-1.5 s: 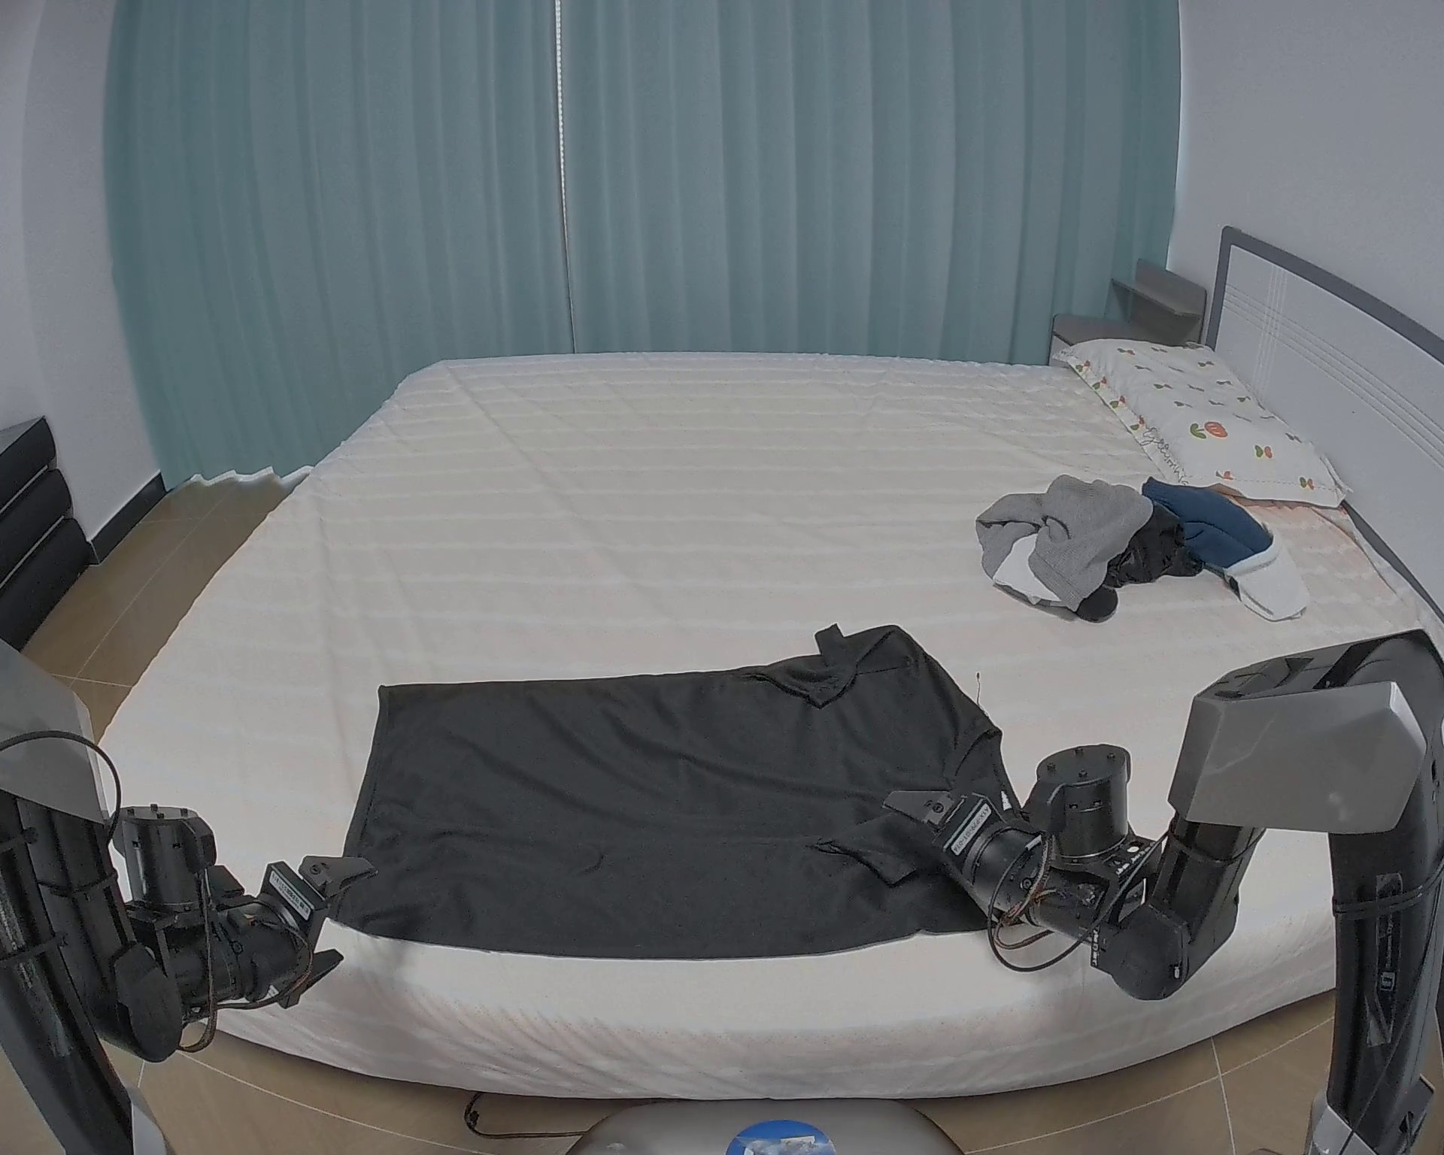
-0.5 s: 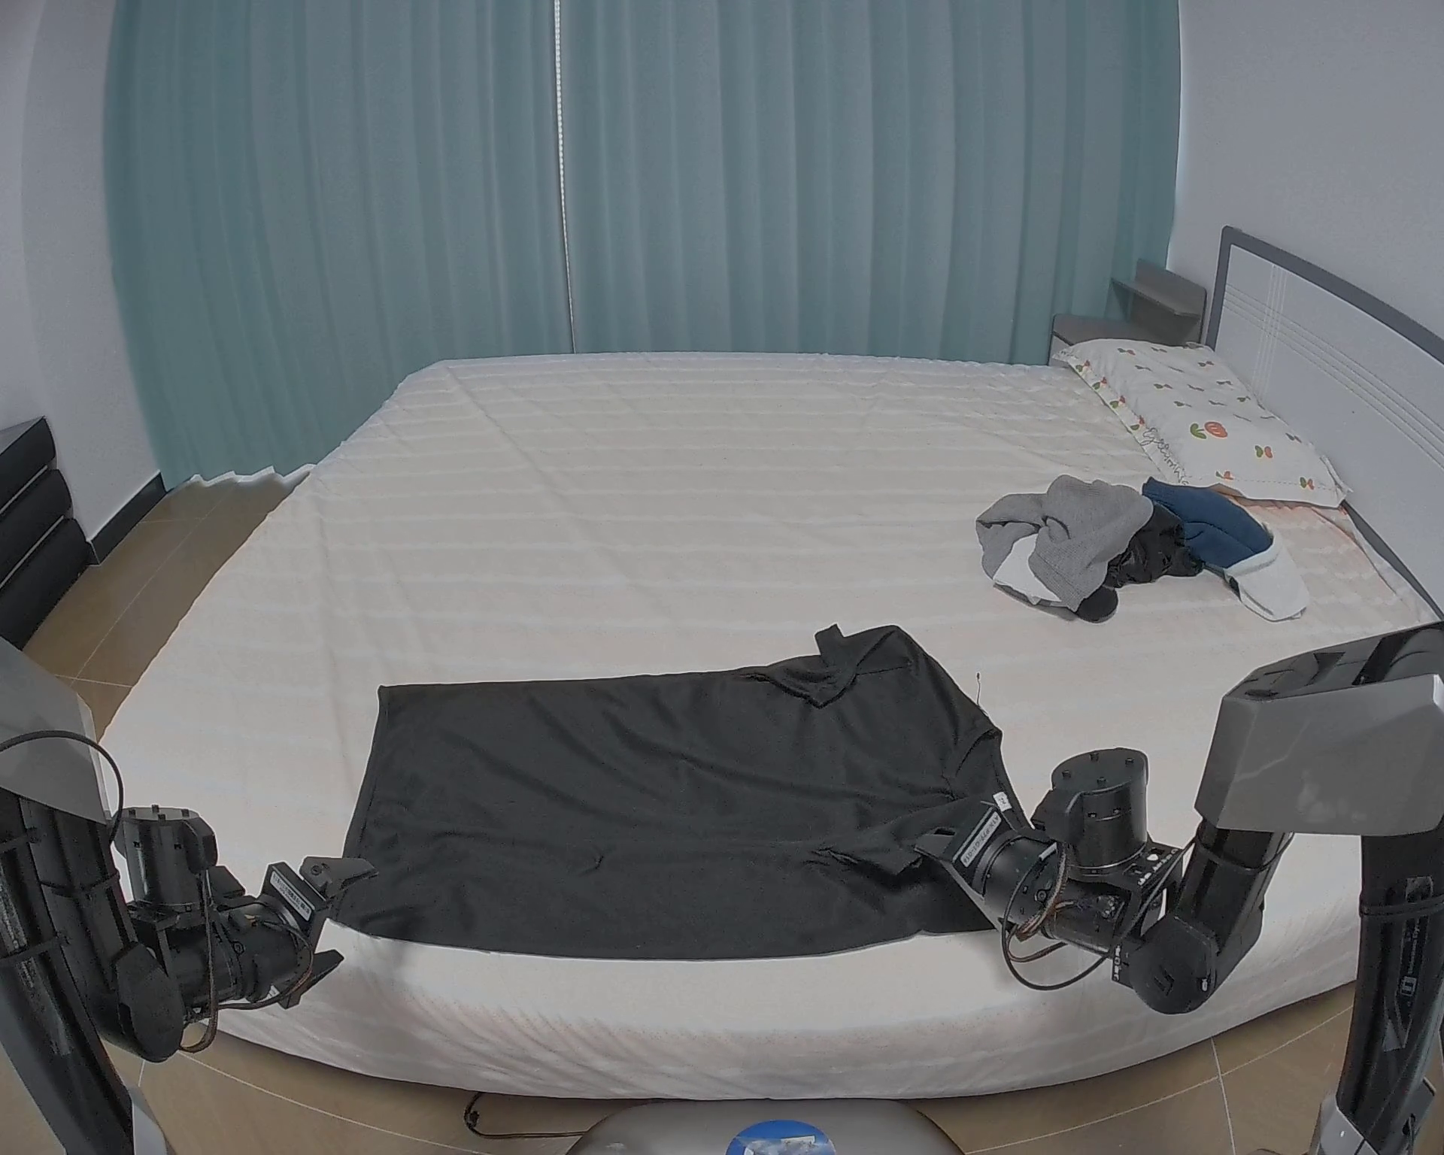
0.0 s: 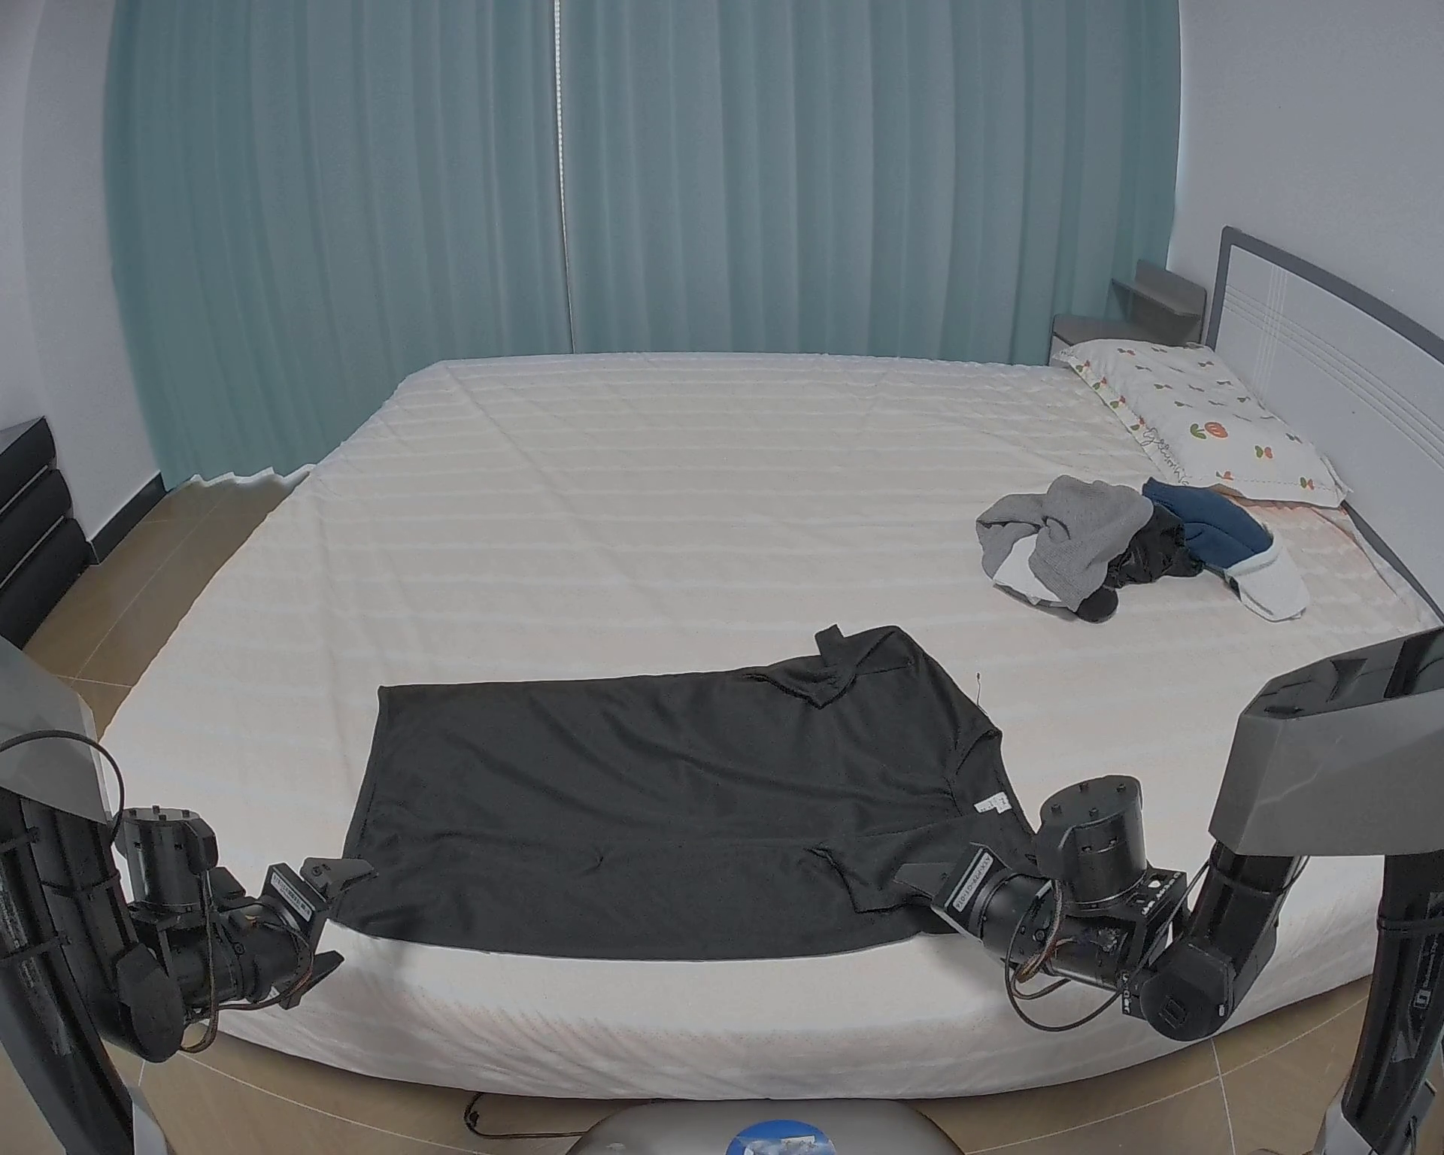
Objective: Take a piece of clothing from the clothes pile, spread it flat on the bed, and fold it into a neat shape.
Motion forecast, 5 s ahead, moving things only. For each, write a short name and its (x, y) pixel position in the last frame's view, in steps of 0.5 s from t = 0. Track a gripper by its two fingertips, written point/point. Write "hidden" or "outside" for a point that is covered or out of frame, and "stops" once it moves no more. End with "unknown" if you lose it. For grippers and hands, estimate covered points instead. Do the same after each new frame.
black T-shirt: (699, 812) (699, 812) (699, 812) (699, 812) (699, 812) (699, 812) (699, 812) (699, 812) (703, 814) (720, 823) (731, 832)
robot's left gripper: (338, 955)/(370, 872) (338, 955)/(370, 873) (339, 956)/(370, 873) (338, 956)/(370, 873) (338, 956)/(370, 873) (338, 956)/(370, 873) (332, 952)/(364, 869) (318, 940)/(347, 855) stops
robot's right gripper: (900, 856)/(946, 896) (953, 811)/(1016, 871) (962, 822)/(1023, 880) (989, 873)/(997, 879) (1009, 873)/(1013, 875) (981, 851)/(1046, 892) (1019, 773)/(1081, 828) stops

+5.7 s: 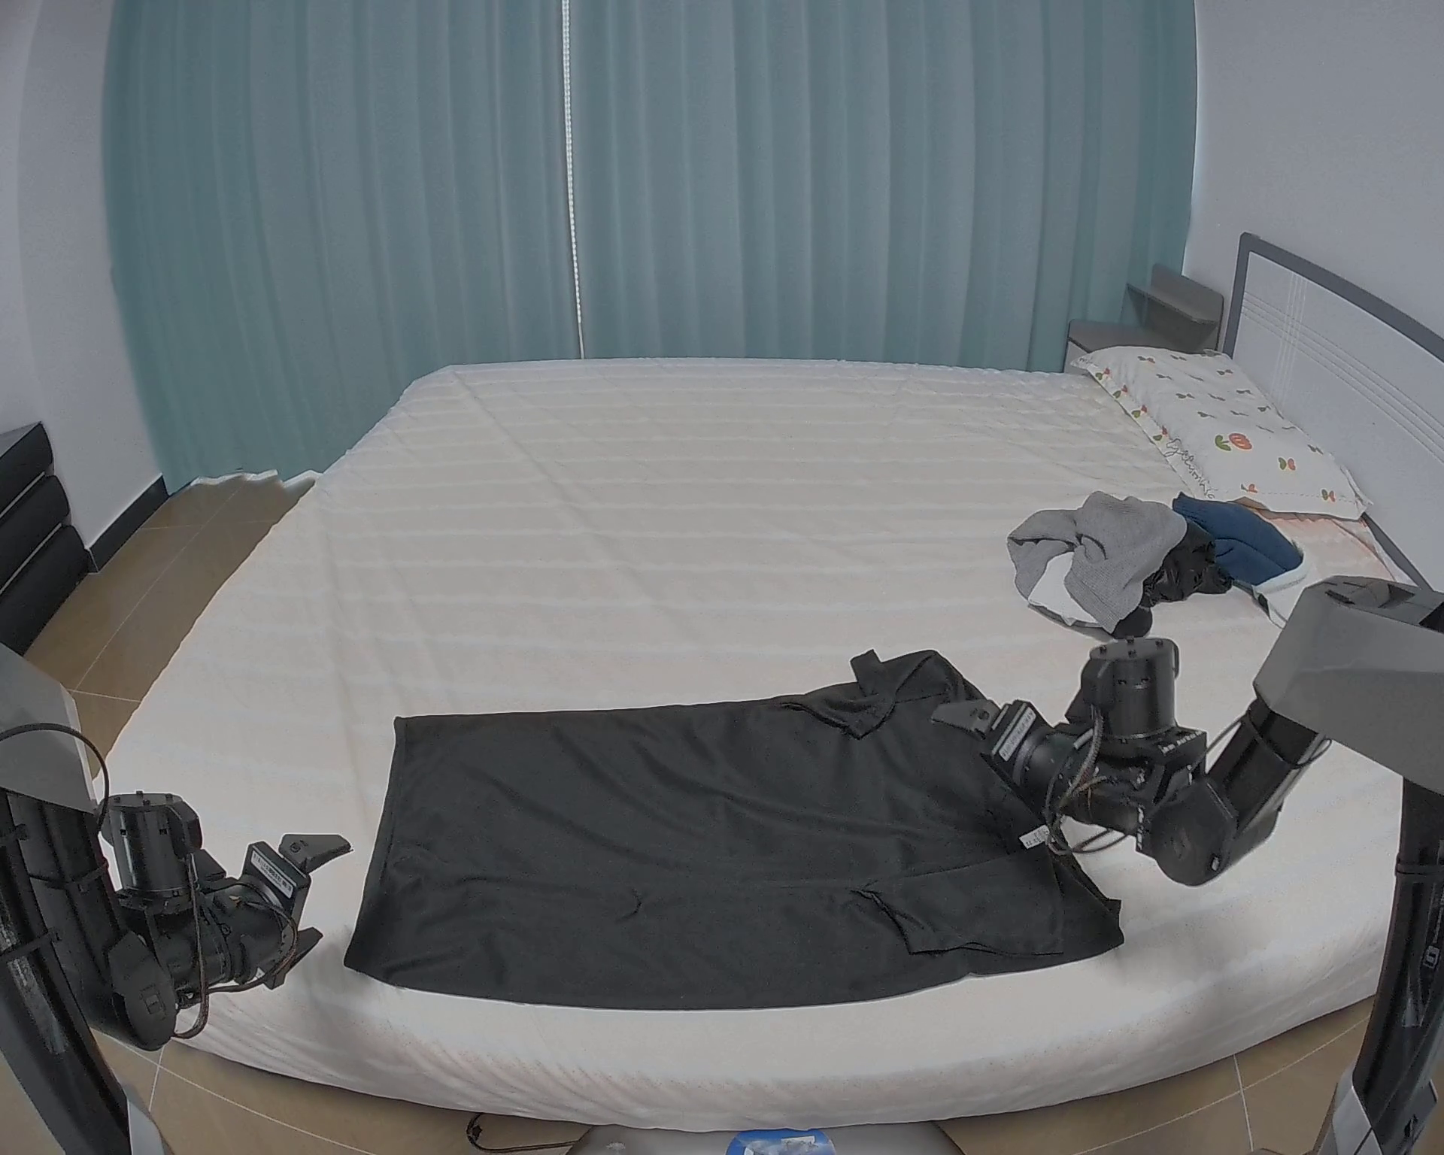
black T-shirt: (731, 848) (731, 878) stops
robot's left gripper: (317, 932)/(345, 847) (319, 941)/(348, 856) (321, 944)/(351, 860) (321, 945)/(351, 861) (322, 944)/(351, 860) (322, 944)/(351, 861) (322, 945)/(352, 861) (320, 938)/(349, 853) (314, 824)/(342, 739) (348, 704)/(384, 623) (379, 746)/(426, 677)
robot's right gripper: (935, 691)/(993, 755) (850, 697)/(920, 742) (795, 712)/(870, 752) (782, 637)/(855, 680) (804, 594)/(873, 628) (834, 607)/(900, 641) (907, 593)/(966, 632) (924, 547)/(980, 599) (956, 609)/(1001, 679) (991, 618)/(1026, 696) (994, 644)/(1027, 722)

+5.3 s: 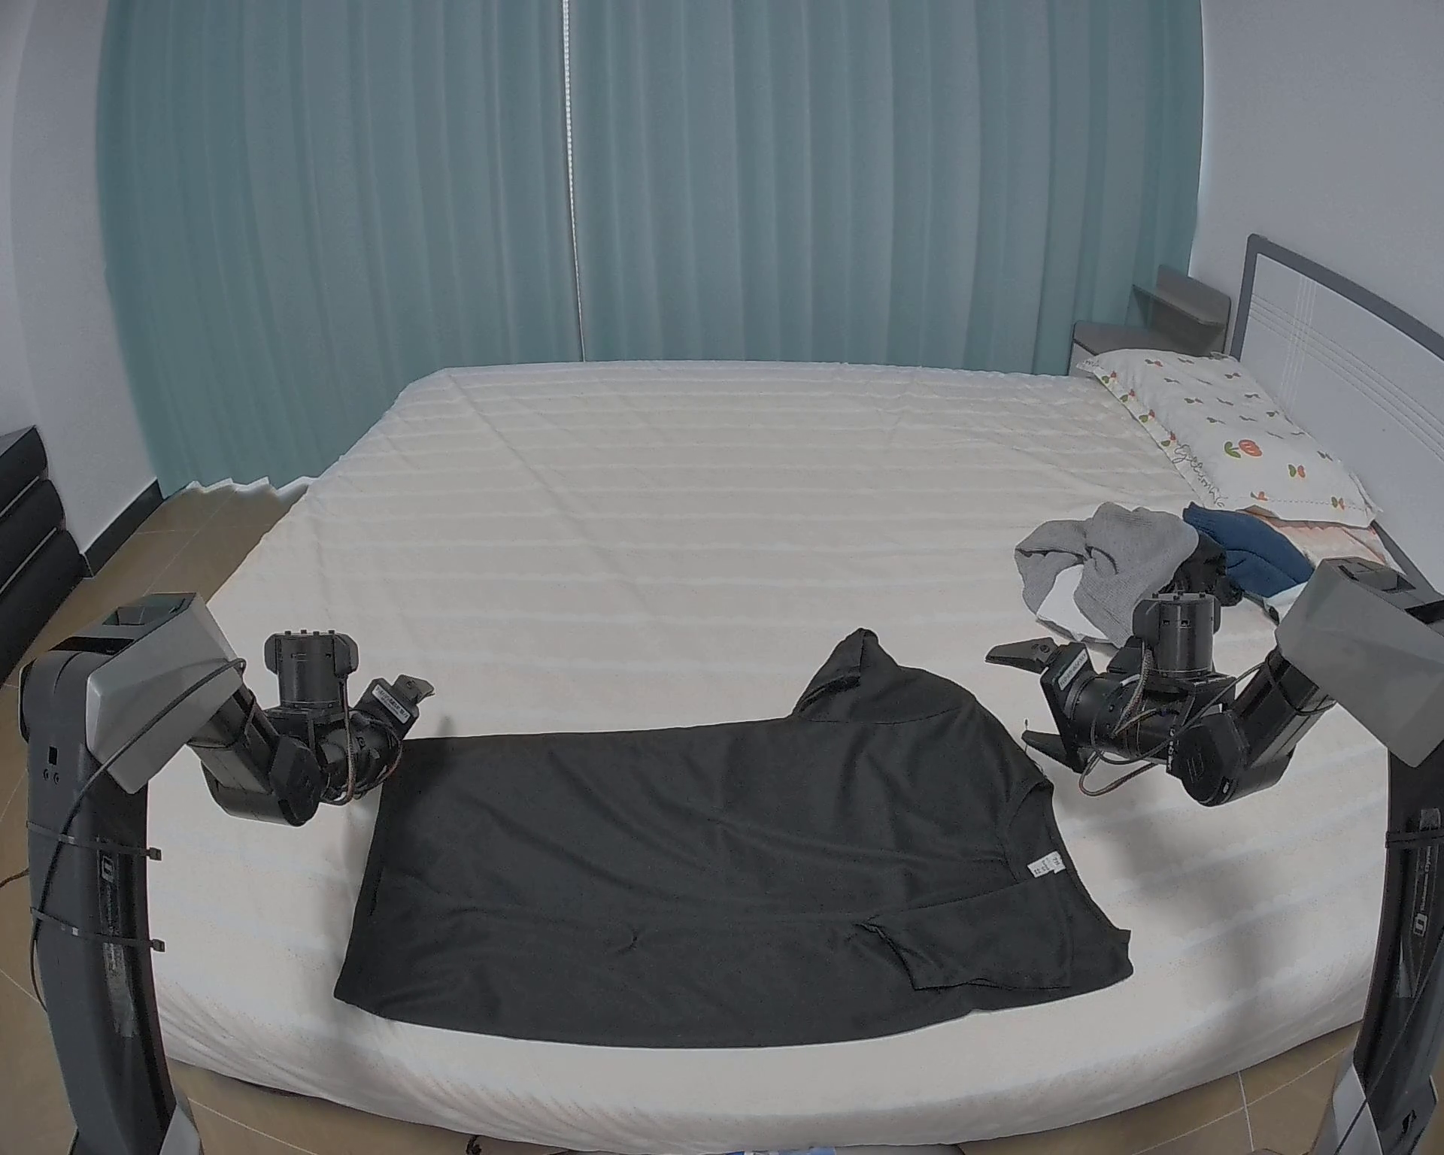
black T-shirt: (731, 871) (730, 870) (729, 869) (730, 869) (731, 870) (731, 869) (731, 858) (730, 847) stops
robot's left gripper: (380, 760)/(428, 693) (400, 732)/(404, 728) (391, 726)/(394, 721) (389, 738)/(391, 734) (388, 741)/(392, 737) (388, 740)/(391, 736) (380, 718)/(383, 713) (364, 701)/(367, 696) (351, 693)/(354, 688) (350, 699)/(353, 694) (350, 708)/(354, 704)
robot's right gripper: (995, 647)/(1027, 725) (993, 646)/(1027, 721) (971, 639)/(1022, 696) (940, 643)/(1000, 685) (910, 652)/(969, 691) (958, 672)/(961, 674) (970, 641)/(973, 644) (995, 612)/(998, 615) (1004, 602)/(1007, 605) (1009, 621)/(1012, 624) (1022, 623)/(1025, 626)

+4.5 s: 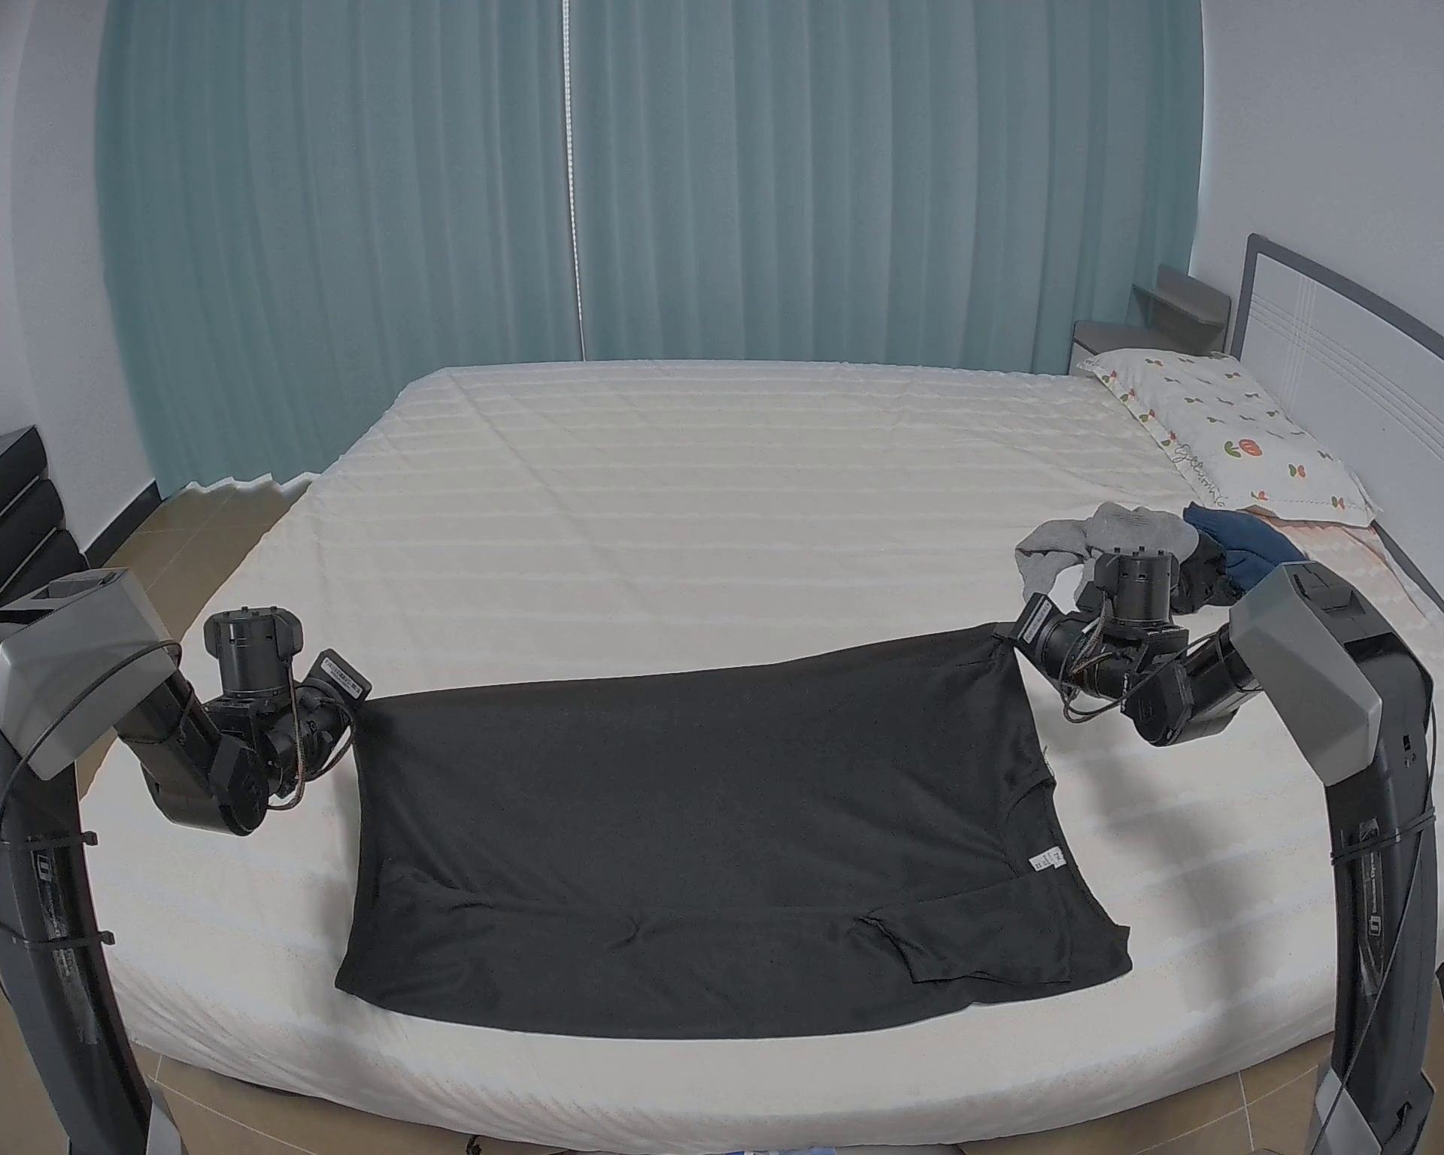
black T-shirt: (729, 839) (733, 844) (734, 856) (736, 880) (736, 905) stops
robot's left gripper: (350, 699)/(353, 694) (350, 708)/(354, 704) (350, 720)/(354, 717) (345, 764)/(349, 761) (342, 829)/(347, 827) (337, 863)/(342, 861) (340, 882)/(346, 879) (300, 894)/(378, 862) (308, 845)/(373, 791) (356, 856)/(413, 794) (378, 832)/(381, 829)
robot's right gripper: (1009, 621)/(1012, 624) (1022, 623)/(1025, 626) (1023, 642)/(1026, 645) (1032, 708)/(1035, 710) (1043, 778)/(1046, 780) (1053, 817)/(1056, 818) (1049, 843)/(1063, 849) (1029, 779)/(1088, 820) (1034, 737)/(1080, 801) (1032, 745)/(1074, 812) (1032, 753)/(1075, 820)

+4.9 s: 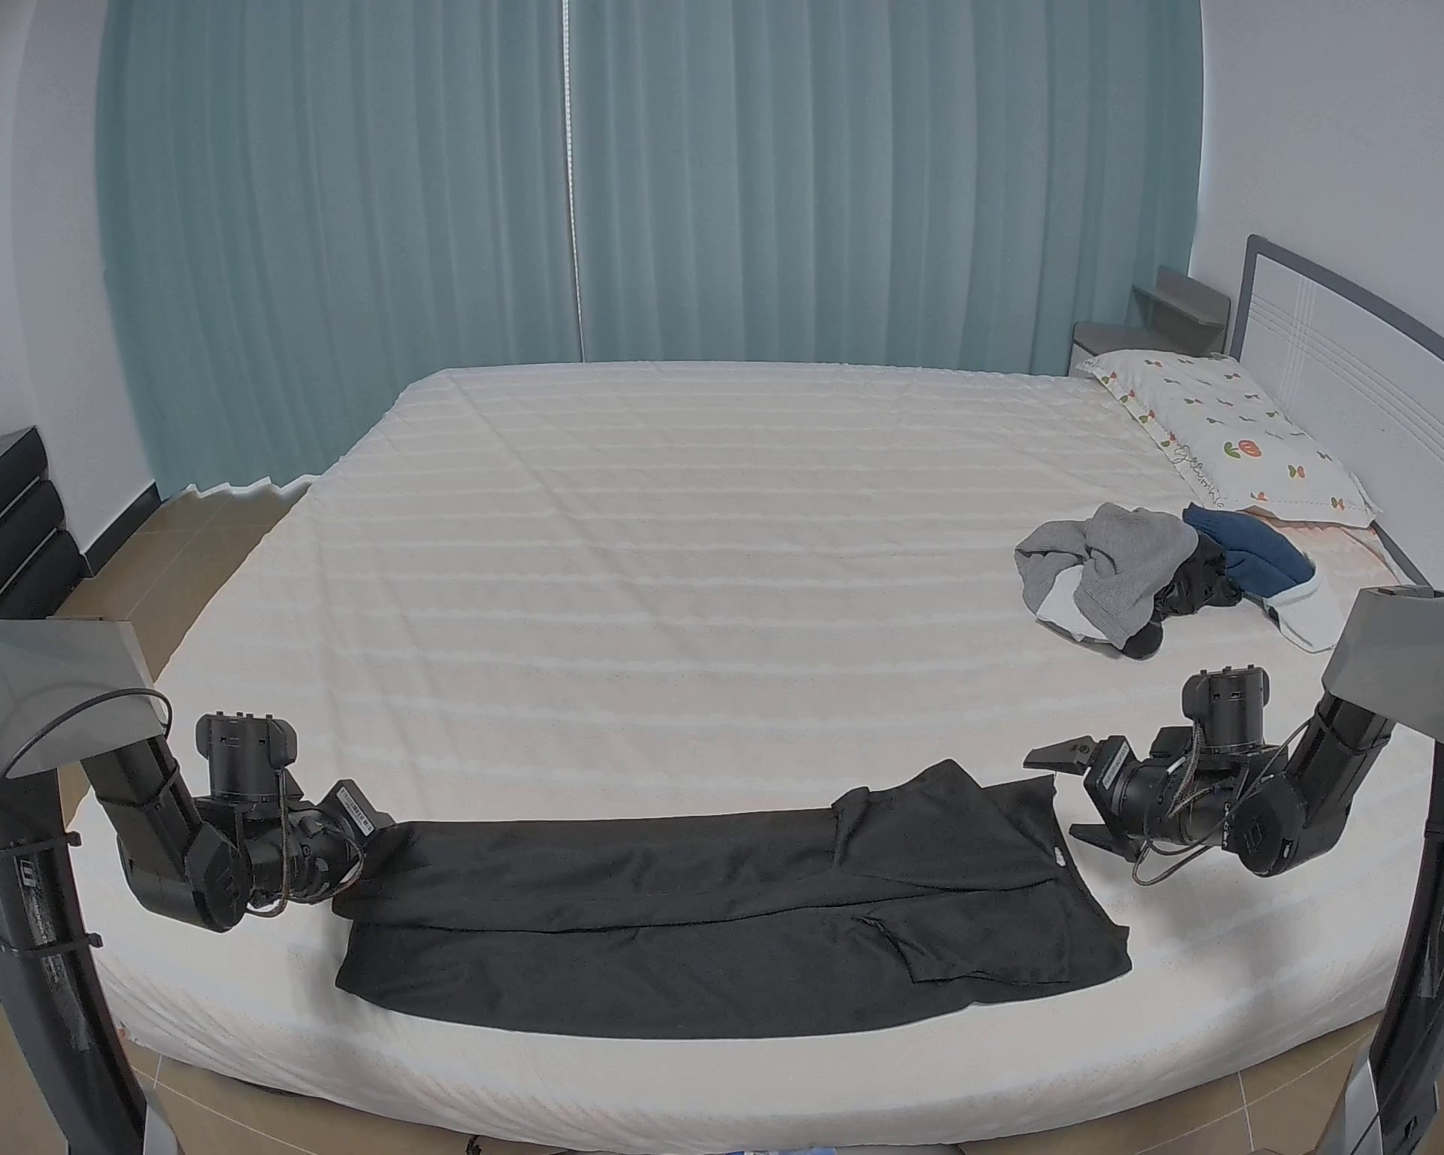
robot's left gripper: (377, 836)/(386, 826) (373, 807)/(376, 803) (367, 790)/(369, 785) (340, 850)/(382, 771) (325, 901)/(377, 829) (341, 896)/(389, 835) (339, 840)/(342, 836) (328, 798)/(331, 794) (329, 796)/(331, 792) (330, 796)/(332, 791) (329, 778)/(332, 774)
robot's right gripper: (1033, 751)/(1075, 819) (1029, 756)/(1072, 823) (1025, 761)/(1069, 828) (1026, 767)/(1070, 833) (1029, 763)/(1075, 831) (1025, 763)/(1072, 830) (1014, 787)/(1067, 857) (993, 809)/(1052, 876) (978, 818)/(1036, 888) (989, 816)/(1032, 867) (1009, 811)/(1013, 815)

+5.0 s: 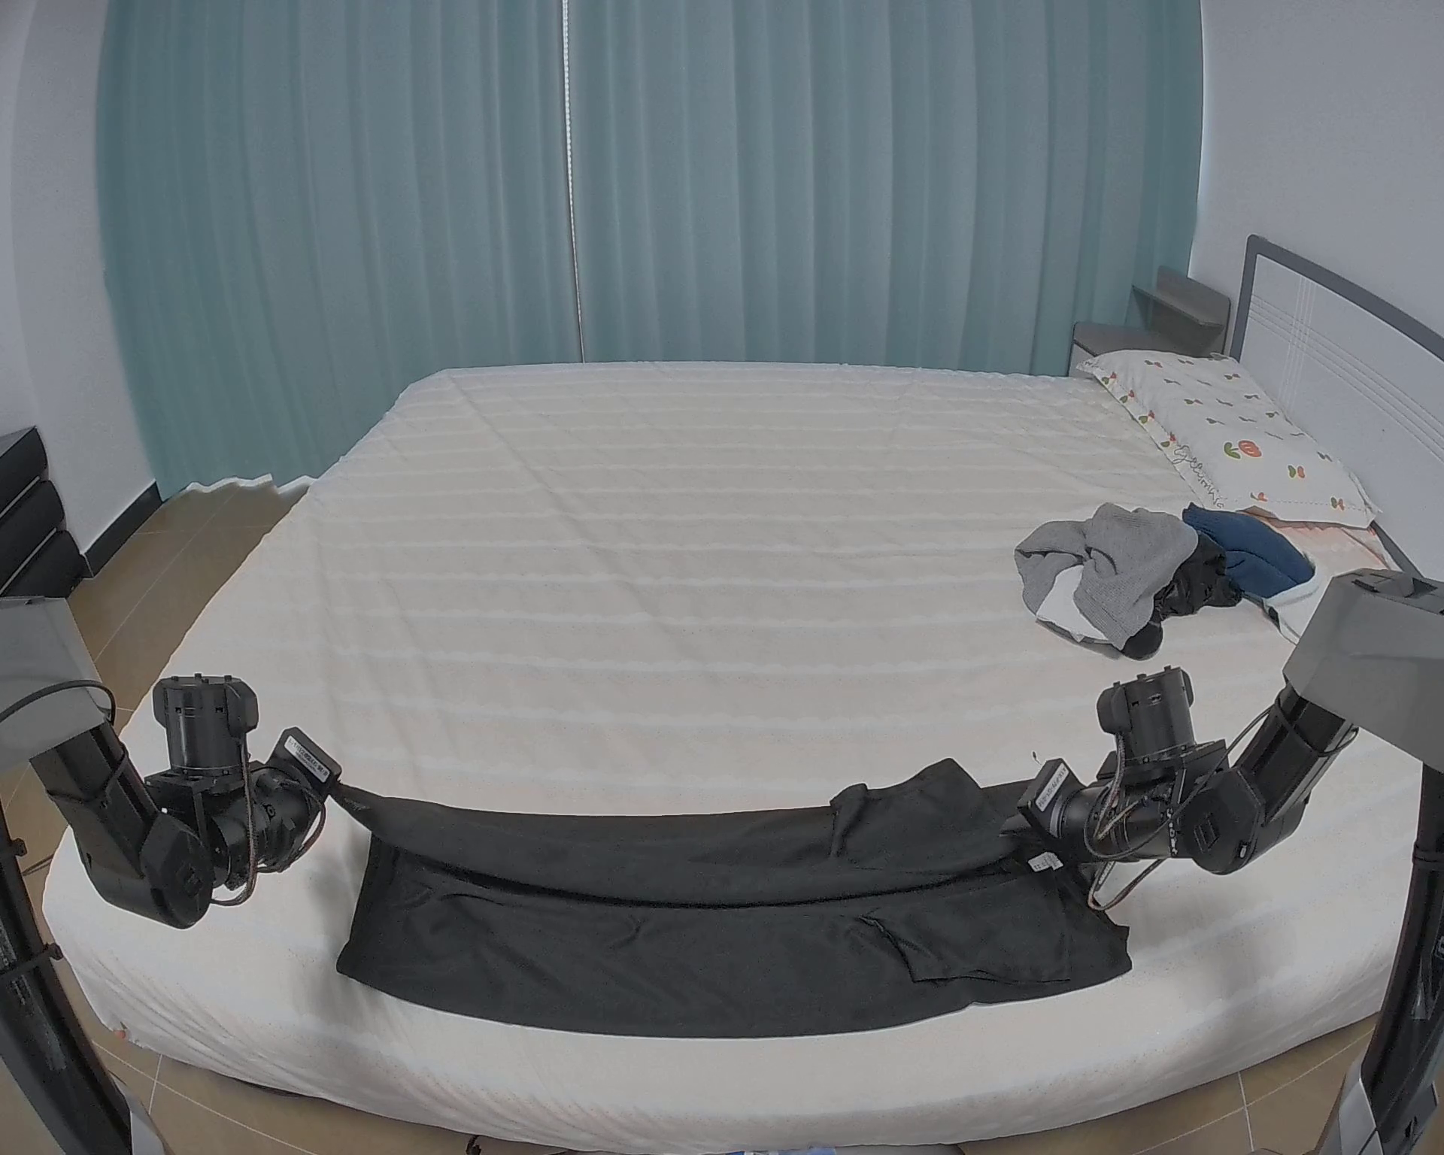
black T-shirt: (733, 911) (729, 857) (729, 869) (729, 857) (733, 905) stops
robot's left gripper: (329, 778)/(332, 774) (313, 706)/(315, 702) (315, 725)/(317, 720) (318, 717)/(320, 712) (325, 792)/(328, 788) (341, 853)/(344, 849) (335, 875)/(364, 847) (317, 865)/(376, 803) (333, 819)/(383, 750) (366, 818)/(394, 783) (351, 782)/(353, 778)
robot's right gripper: (1009, 811)/(1013, 815) (1035, 664)/(1038, 670) (1032, 693)/(1034, 698) (1028, 671)/(1031, 677) (1034, 761)/(1037, 766) (1033, 818)/(1037, 821) (1022, 823)/(1042, 838) (1033, 758)/(1093, 815) (1045, 737)/(1101, 797) stops

